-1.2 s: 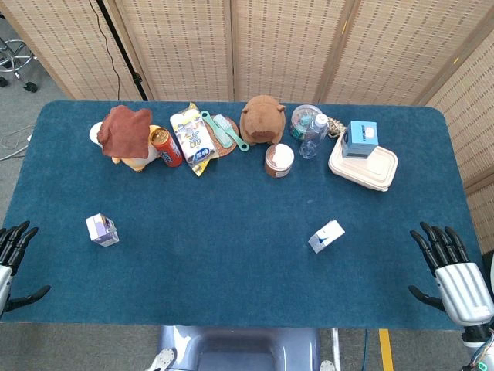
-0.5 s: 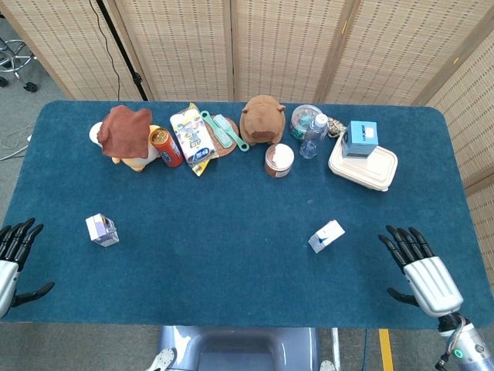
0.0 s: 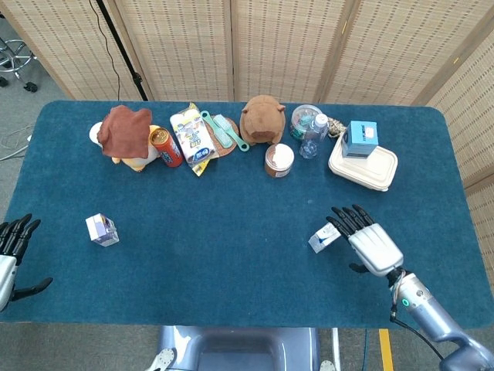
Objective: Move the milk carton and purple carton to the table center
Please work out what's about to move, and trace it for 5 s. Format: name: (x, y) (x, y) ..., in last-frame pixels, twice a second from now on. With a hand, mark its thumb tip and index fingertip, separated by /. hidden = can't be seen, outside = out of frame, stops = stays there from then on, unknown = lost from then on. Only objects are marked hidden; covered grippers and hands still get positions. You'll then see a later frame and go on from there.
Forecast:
white and blue milk carton: (326, 237) (326, 237) (311, 234) (274, 229) (234, 234) stops
left robot hand: (52, 279)/(40, 220) (55, 277)/(43, 220) (55, 278)/(44, 220) (53, 278)/(41, 220) (51, 278)/(38, 220) (50, 278)/(37, 219) (52, 276)/(40, 217) (67, 265)/(62, 207) (95, 254)/(96, 201) (105, 252)/(106, 207) (109, 248)/(112, 214)
right robot hand: (350, 265)/(326, 217) (340, 246)/(323, 220) (321, 240)/(308, 221) (283, 235)/(268, 216) (241, 242)/(226, 221) (235, 245)/(216, 216) (248, 244)/(225, 203) (317, 239)/(302, 186) (406, 261)/(416, 205) (417, 266)/(435, 209) (421, 265)/(442, 209)

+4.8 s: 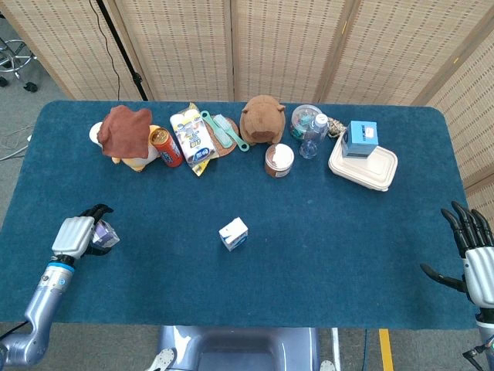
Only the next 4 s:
purple carton: (103, 232) (102, 232) (100, 233) (121, 230) (181, 221) (191, 234) (193, 239) (195, 236) (195, 236)
left robot hand: (110, 249)/(113, 210) (108, 246)/(110, 220) (107, 242)/(106, 223) (125, 240)/(126, 223) (183, 233)/(190, 216) (193, 246)/(200, 231) (193, 252)/(204, 235) (188, 250)/(208, 220) (179, 251)/(203, 208)
right robot hand: (421, 265)/(442, 209) (421, 264)/(442, 209) (421, 264)/(442, 209) (420, 264)/(441, 209) (415, 266)/(433, 211) (417, 265)/(434, 210) (415, 266)/(432, 211) stops

